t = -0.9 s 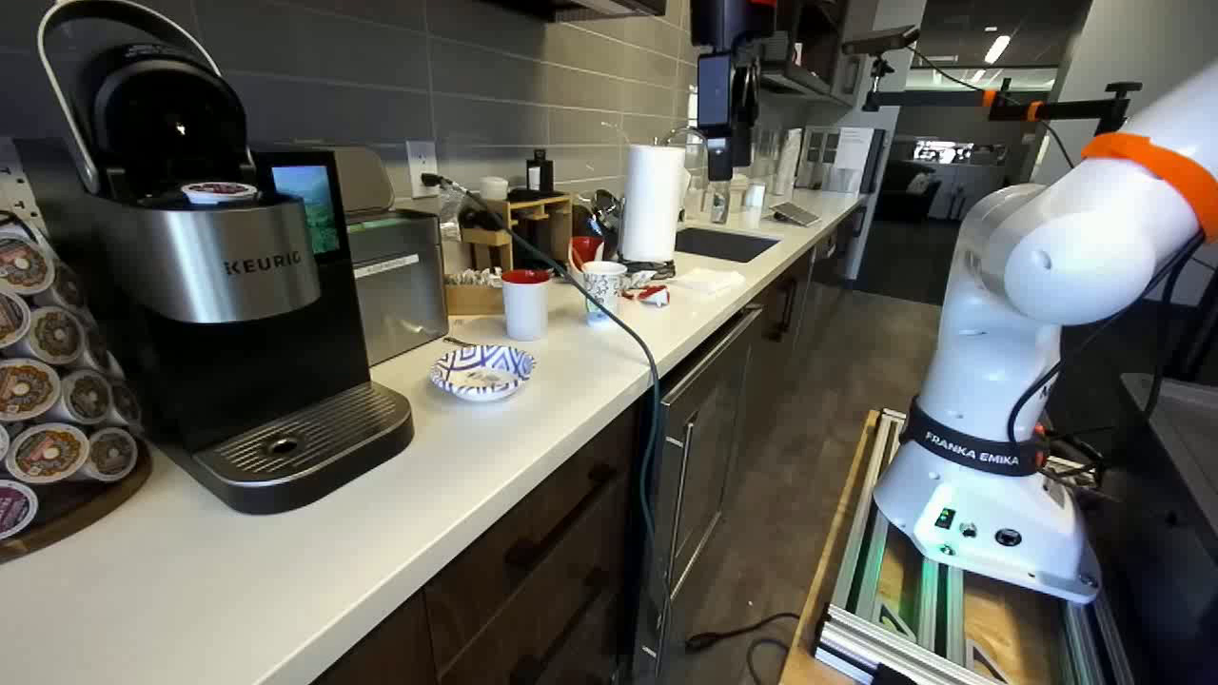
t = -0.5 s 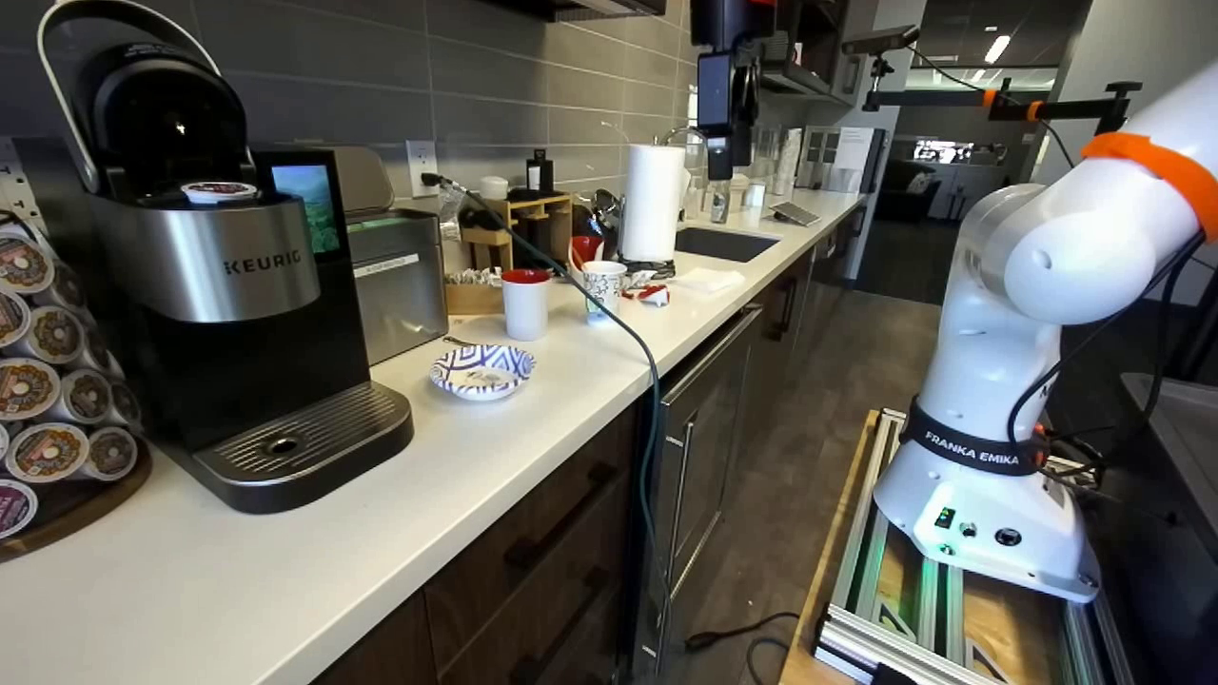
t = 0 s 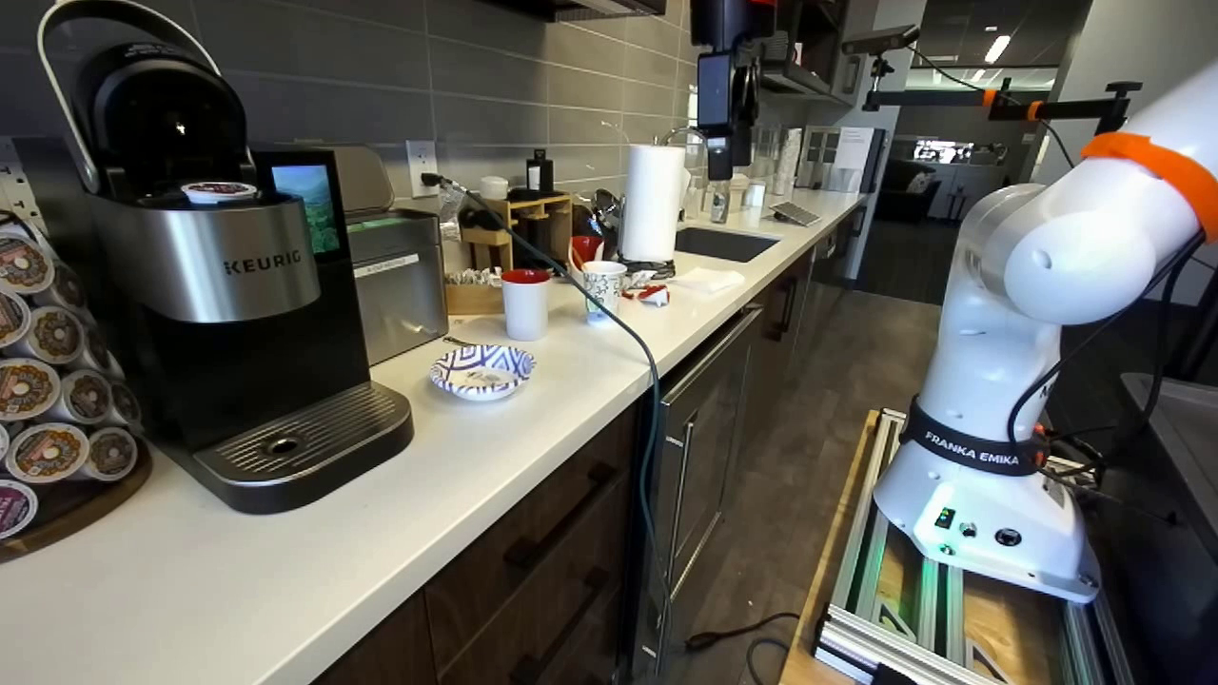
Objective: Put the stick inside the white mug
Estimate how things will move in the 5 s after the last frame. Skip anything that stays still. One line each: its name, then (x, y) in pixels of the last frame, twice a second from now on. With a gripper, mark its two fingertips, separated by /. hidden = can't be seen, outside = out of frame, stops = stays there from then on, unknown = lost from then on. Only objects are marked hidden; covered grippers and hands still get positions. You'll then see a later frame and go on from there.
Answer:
gripper: (737, 166)/(719, 180) (736, 166)/(717, 180) (703, 181)/(673, 187) (733, 219)/(694, 222) (750, 224)/(707, 232) (730, 214)/(685, 219) (730, 214)/(685, 219) (669, 231)/(619, 233) (576, 248)/(526, 253) (572, 257)/(524, 264) (547, 234)/(504, 240)

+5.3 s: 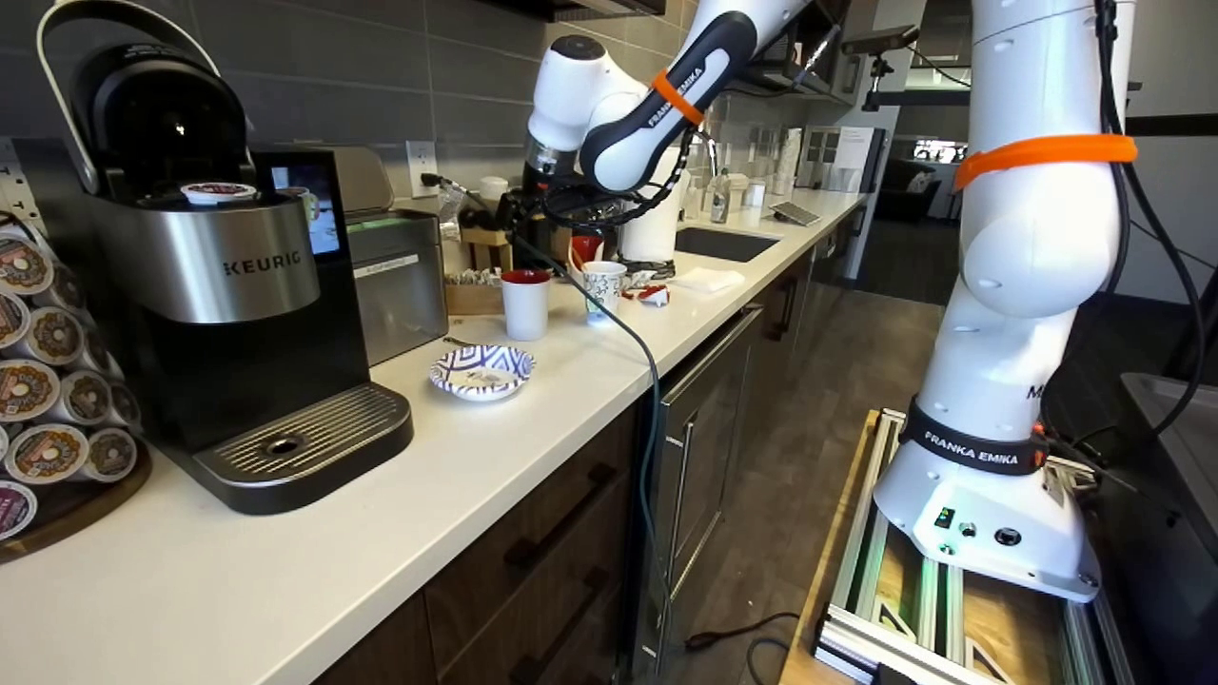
thin wooden stick: (586, 276) (586, 276) (586, 276) (586, 276) (586, 276) (589, 271) (594, 264) (589, 244) (579, 217) (547, 197) (534, 233)
gripper: (549, 229)/(510, 240) (550, 221)/(511, 234) (576, 224)/(539, 241) (590, 235)/(557, 255) (593, 250)/(571, 264) (574, 256)/(571, 258) (578, 248)/(576, 249) (579, 215)/(578, 216) (571, 182)/(569, 182) (543, 162)/(541, 162) (528, 190)/(527, 190)

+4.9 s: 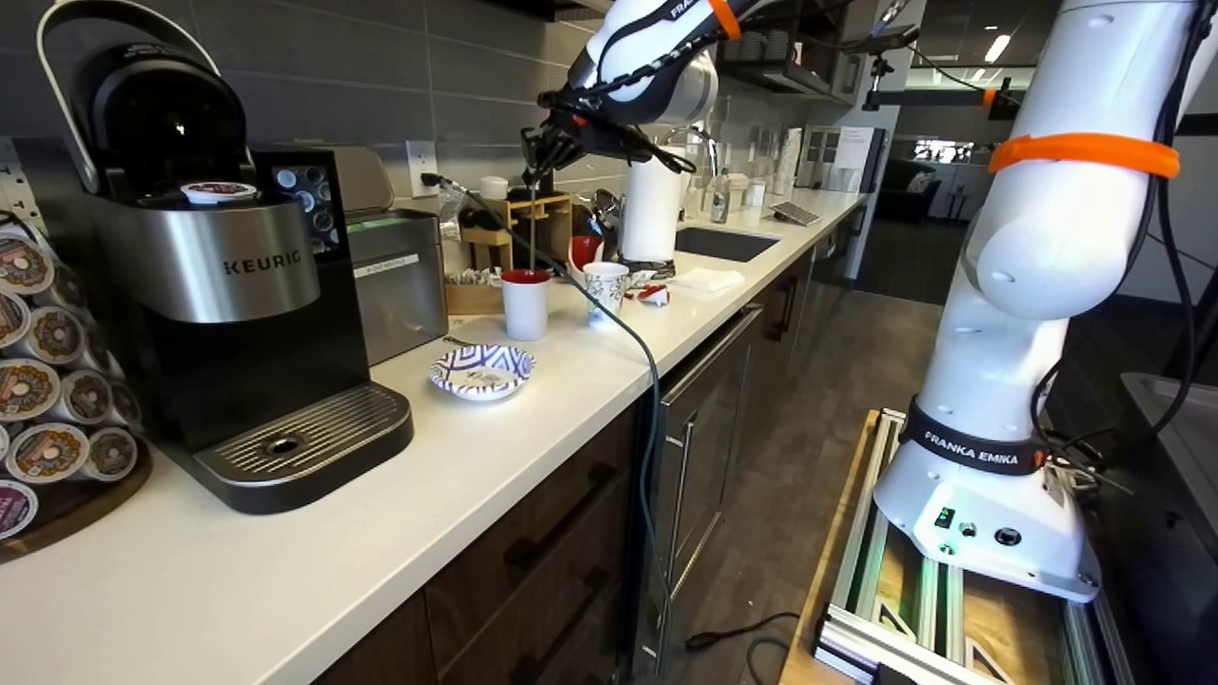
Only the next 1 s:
thin wooden stick: (533, 228) (536, 245) (529, 263)
gripper: (527, 181)/(526, 180) (530, 208)/(529, 208) (532, 210)/(509, 210)

